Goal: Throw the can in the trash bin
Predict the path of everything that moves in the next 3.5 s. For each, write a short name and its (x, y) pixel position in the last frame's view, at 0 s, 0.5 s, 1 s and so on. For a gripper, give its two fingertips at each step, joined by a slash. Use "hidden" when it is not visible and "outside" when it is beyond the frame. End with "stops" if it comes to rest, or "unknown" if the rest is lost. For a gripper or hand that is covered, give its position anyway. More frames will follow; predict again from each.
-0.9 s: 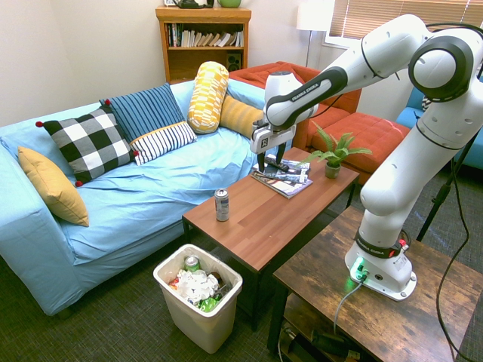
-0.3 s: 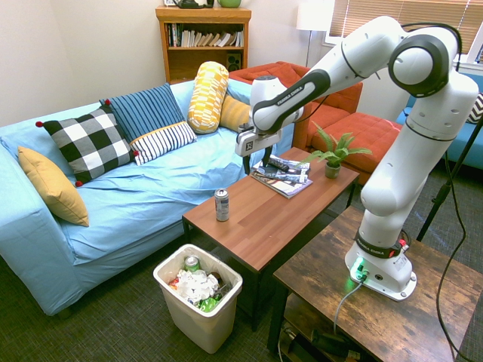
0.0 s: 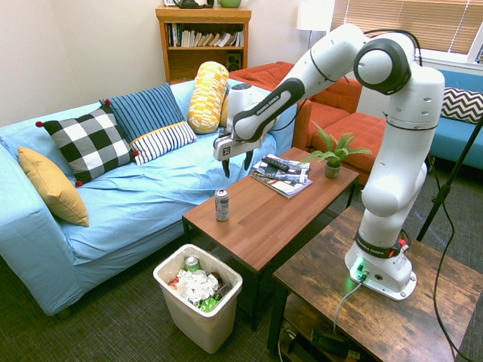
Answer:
silver soda can: (222, 205) (222, 205) (222, 205) (222, 205) (221, 204) (207, 206) (186, 254) (183, 263)
robot gripper: (228, 177)/(246, 170) (216, 192)/(234, 184) (215, 201)/(232, 192) (216, 202)/(231, 195) (215, 203)/(227, 197) (201, 205)/(213, 199) (180, 255)/(192, 247) (177, 266)/(190, 257)

